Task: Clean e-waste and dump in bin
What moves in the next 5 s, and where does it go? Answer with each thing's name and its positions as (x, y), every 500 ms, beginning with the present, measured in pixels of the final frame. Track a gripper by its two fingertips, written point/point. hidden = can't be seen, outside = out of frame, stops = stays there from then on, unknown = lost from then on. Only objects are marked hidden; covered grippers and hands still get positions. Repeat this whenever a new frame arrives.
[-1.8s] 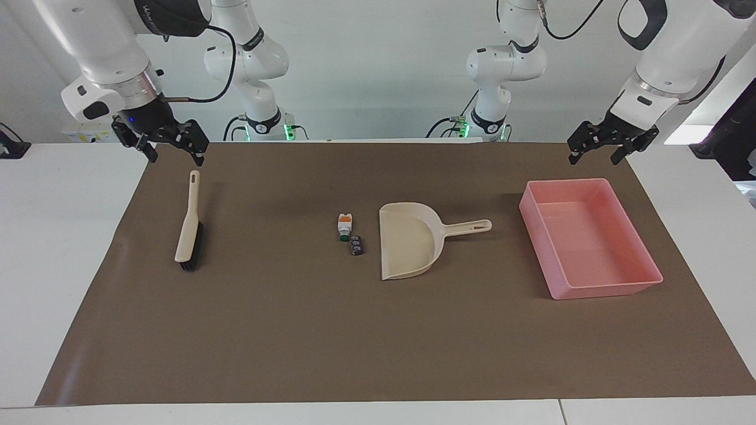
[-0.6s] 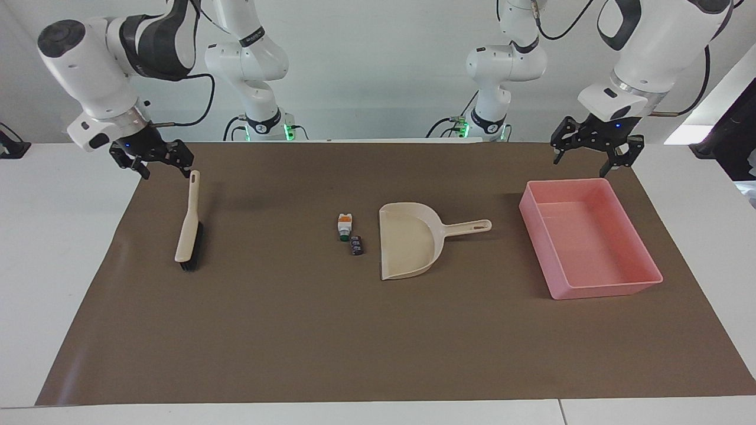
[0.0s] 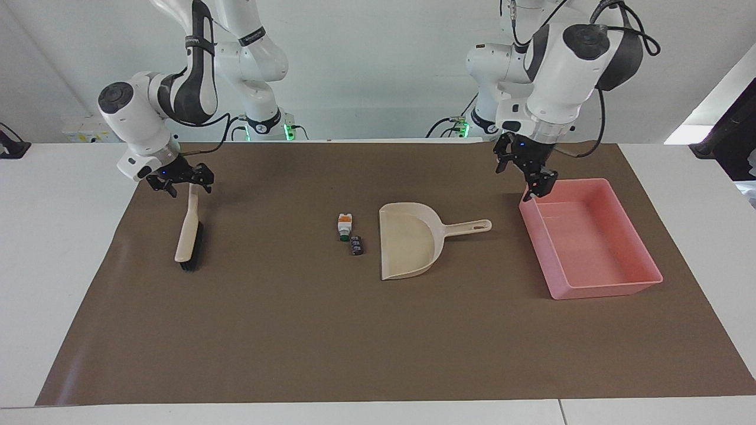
beige hand brush: (189, 224) (189, 224) (189, 224) (189, 224) (185, 225) (228, 227) (286, 223) (314, 222) (329, 224) (365, 216) (387, 209)
green and orange push-button switch: (345, 227) (345, 227) (345, 227) (345, 227) (345, 227) (345, 227) (345, 227) (345, 227) (345, 227) (385, 217) (408, 214)
small black electronic component: (356, 246) (356, 246) (356, 246) (356, 246) (356, 246) (356, 246) (356, 246) (356, 246) (356, 246) (388, 242) (413, 240)
robot's left gripper: (502, 172)/(528, 198) (469, 193)/(482, 219) (455, 211)/(466, 237) (448, 215)/(457, 240) (453, 226)/(458, 238) (453, 224)/(457, 232) (458, 214)/(462, 223) (455, 215)/(458, 224) (448, 216)/(451, 225) (445, 215)/(447, 224) (443, 218)/(445, 227)
robot's right gripper: (176, 195)/(208, 191) (180, 195)/(209, 194) (185, 198)/(207, 197) (191, 199)/(203, 198) (188, 198)/(196, 197) (219, 200)/(228, 199) (288, 194)/(296, 194) (309, 194)/(317, 194) (320, 198)/(329, 198) (354, 194)/(362, 192) (377, 183)/(384, 180)

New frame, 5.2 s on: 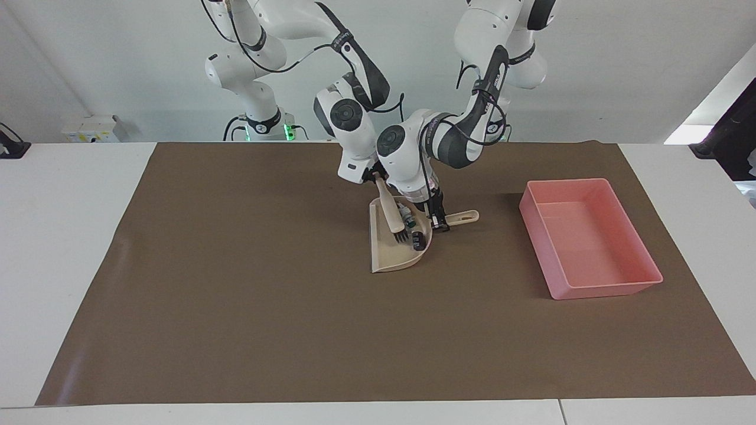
beige hand brush: (390, 207) (376, 196) (292, 215) (222, 222) (190, 220) (184, 220) stops
beige dustpan: (408, 231) (418, 231) (441, 227) (494, 221) (557, 216) (601, 216) (636, 217) (640, 215) (640, 205) (645, 197) (582, 197)
green and orange push-button switch: (408, 217) (414, 215) (437, 210) (488, 203) (547, 196) (591, 195) (626, 196) (629, 196) (597, 201) (568, 242) (567, 243)
small black electronic component: (418, 241) (430, 242) (454, 239) (510, 231) (577, 224) (614, 222) (637, 223) hidden hidden hidden hidden
robot's left gripper: (444, 220)/(446, 229) (455, 221)/(457, 230) (476, 218)/(479, 228) (532, 210)/(536, 220) (605, 194)/(613, 204) (648, 193)/(658, 202) (687, 191)/(695, 201) (694, 191)/(700, 202) (694, 175)/(699, 186) (698, 163)/(703, 175) (633, 175)/(638, 186)
robot's right gripper: (375, 182)/(382, 179) (363, 171)/(371, 169) (295, 185)/(304, 185) (211, 192)/(221, 192) (187, 188)/(196, 188) (184, 195)/(193, 194) (184, 196)/(194, 195) (157, 199)/(192, 197) (146, 190)/(187, 191) (130, 146)/(173, 152) (137, 158)/(181, 163)

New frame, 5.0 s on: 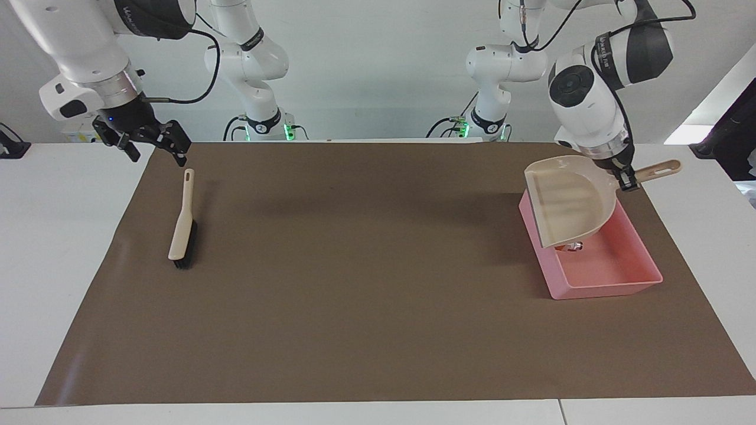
beige dustpan: (579, 197) (484, 206) (426, 213) (403, 223) (400, 227) stops
robot's left gripper: (629, 176)/(634, 187) (520, 194)/(523, 204) (464, 201)/(466, 211) (439, 212)/(441, 221) (437, 214)/(439, 223) (432, 210)/(435, 226) (457, 187)/(475, 208) (495, 191)/(529, 201) (553, 186)/(591, 187) (590, 164)/(628, 163) (590, 158)/(627, 156)
robot's right gripper: (137, 158)/(180, 163) (135, 158)/(178, 163) (143, 160)/(187, 164) (154, 156)/(199, 159) stops

